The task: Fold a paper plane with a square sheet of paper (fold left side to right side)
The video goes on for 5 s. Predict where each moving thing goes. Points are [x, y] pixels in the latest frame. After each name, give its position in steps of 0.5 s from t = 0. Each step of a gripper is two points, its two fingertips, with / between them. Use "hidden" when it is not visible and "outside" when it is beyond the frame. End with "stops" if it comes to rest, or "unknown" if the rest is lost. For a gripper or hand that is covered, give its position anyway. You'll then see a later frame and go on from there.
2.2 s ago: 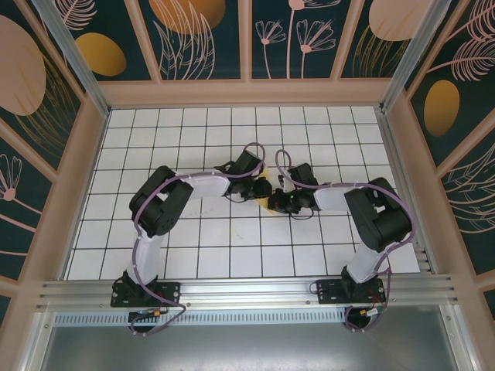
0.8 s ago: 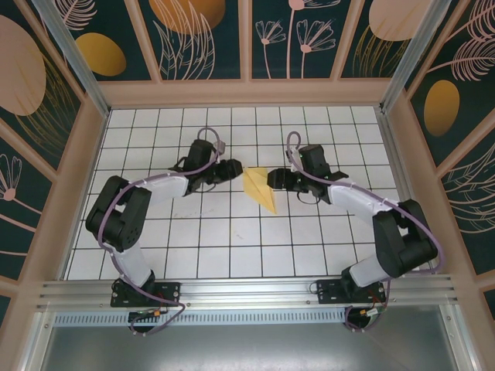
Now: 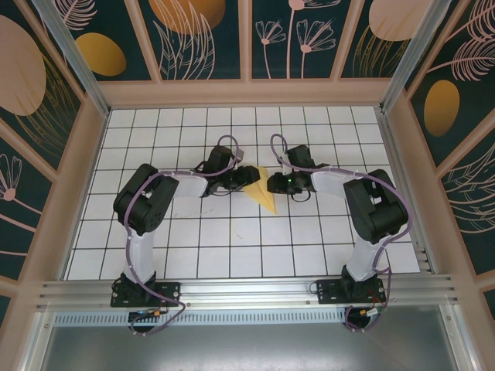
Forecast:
yellow folded paper: [259, 186] [260, 185] [268, 142] [271, 138] [273, 148] [276, 157] [268, 173] [261, 182] stops
robot's left gripper: [252, 181]/[260, 177] [261, 176]/[262, 176] [265, 132]/[265, 131] [268, 128]/[268, 128] [266, 133]/[269, 133] [195, 128]/[209, 125] [172, 137]/[187, 132] [178, 140]/[195, 134] [216, 158]/[231, 153] [243, 182]/[252, 178] [255, 176]/[255, 176]
robot's right gripper: [269, 187]/[277, 188] [276, 183]/[288, 185] [292, 169]/[301, 171] [279, 167]/[281, 163] [279, 161]/[279, 161] [284, 164]/[284, 164] [267, 188]/[268, 187] [254, 203]/[269, 194] [283, 185]/[307, 187] [292, 186]/[307, 192] [294, 186]/[305, 192]

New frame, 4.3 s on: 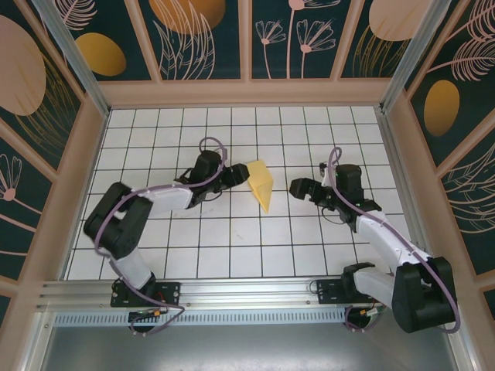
yellow folded paper: [260, 182] [261, 182] [263, 182] [264, 186] [265, 192] [265, 194] stops
robot's left gripper: [234, 177]/[247, 172] [251, 179]/[255, 177] [256, 176]/[256, 176] [259, 180]/[259, 180] [258, 186]/[259, 186] [241, 170]/[252, 172] [261, 205]/[274, 211] [260, 203]/[274, 210] [257, 203]/[269, 210] [259, 207]/[266, 211] [260, 208]/[263, 210]
robot's right gripper: [290, 186]/[308, 191] [295, 186]/[307, 192] [289, 181]/[297, 187] [274, 180]/[279, 183] [274, 181]/[275, 182] [275, 183]/[275, 184] [275, 183]/[275, 183] [274, 184]/[274, 184] [273, 184]/[273, 184] [274, 184]/[274, 185] [275, 181]/[278, 183]

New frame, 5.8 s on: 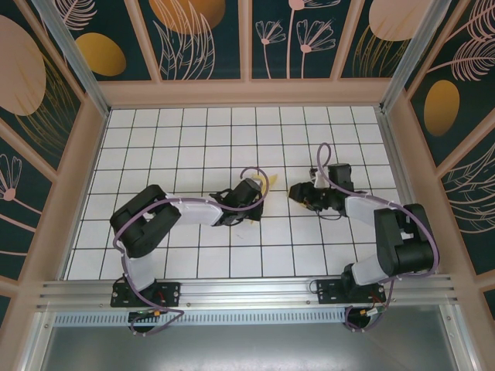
robot's left gripper: [258, 208]/[260, 208] [258, 208]/[259, 208] [258, 209]/[258, 209] [258, 210]/[260, 209] [251, 201]/[257, 199] [249, 198]/[254, 195] [254, 197]/[258, 195] [255, 196]/[256, 196] stops
robot's right gripper: [287, 194]/[294, 198] [270, 190]/[276, 194] [262, 191]/[268, 194] [261, 190]/[267, 194] [261, 191]/[267, 194] [261, 191]/[267, 194] [261, 191]/[267, 194] [261, 191]/[267, 194] [260, 191]/[267, 194] [260, 186]/[266, 188] [255, 186]/[260, 188]

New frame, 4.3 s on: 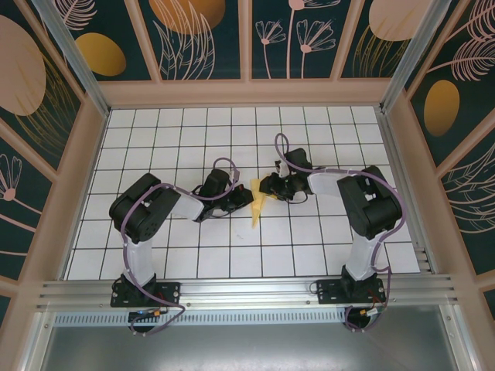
robot's left gripper: [254, 198]/[254, 198] [254, 198]/[254, 198] [254, 198]/[254, 198] [251, 200]/[252, 199] [255, 199]/[258, 198] [257, 209]/[260, 208] [259, 216]/[263, 215] [260, 219]/[264, 218] [252, 233]/[257, 233] [259, 216]/[264, 216] [259, 222]/[261, 222]

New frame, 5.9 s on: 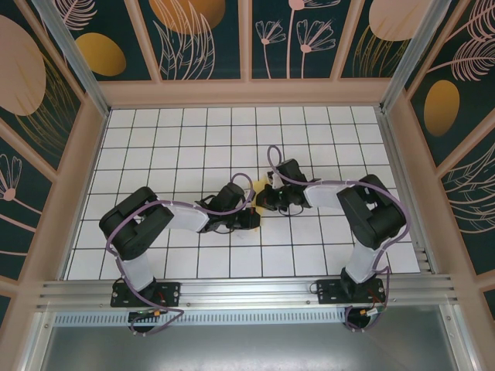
robot's left gripper: [260, 223]/[260, 223] [260, 223]/[260, 223] [260, 222]/[260, 222] [259, 221]/[260, 221] [258, 224]/[259, 224] [270, 193]/[271, 193] [267, 202]/[267, 202] [260, 214]/[260, 214] [255, 230]/[255, 230] [238, 195]/[246, 196] [214, 181]/[228, 179]
robot's right gripper: [256, 203]/[256, 204] [258, 199]/[258, 200] [262, 192]/[262, 192] [266, 181]/[266, 181] [269, 176]/[269, 176] [269, 175]/[270, 175] [269, 175]/[270, 175] [269, 175]/[269, 175] [268, 174]/[269, 174] [272, 152]/[284, 155] [254, 184]/[269, 187]

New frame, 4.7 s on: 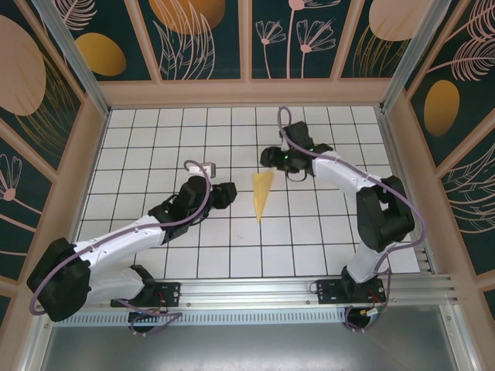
yellow folded paper: [261, 191] [261, 192] [251, 196] [263, 201] [265, 202] [265, 203] [266, 204] [269, 182] [273, 148] [273, 152] [272, 152]
robot's left gripper: [221, 187]/[233, 186] [213, 180]/[227, 178] [210, 177]/[224, 175] [208, 178]/[226, 175] [202, 182]/[225, 178] [200, 183]/[223, 178] [199, 183]/[223, 178] [195, 181]/[220, 177] [191, 184]/[216, 181] stops
robot's right gripper: [264, 160]/[279, 163] [263, 186]/[264, 186] [263, 189]/[264, 189] [280, 190]/[291, 193] [268, 210]/[279, 209] [266, 212]/[273, 212] [265, 215]/[272, 214] [271, 197]/[272, 197] [274, 150]/[274, 150] [274, 158]/[275, 158] [271, 161]/[275, 161]

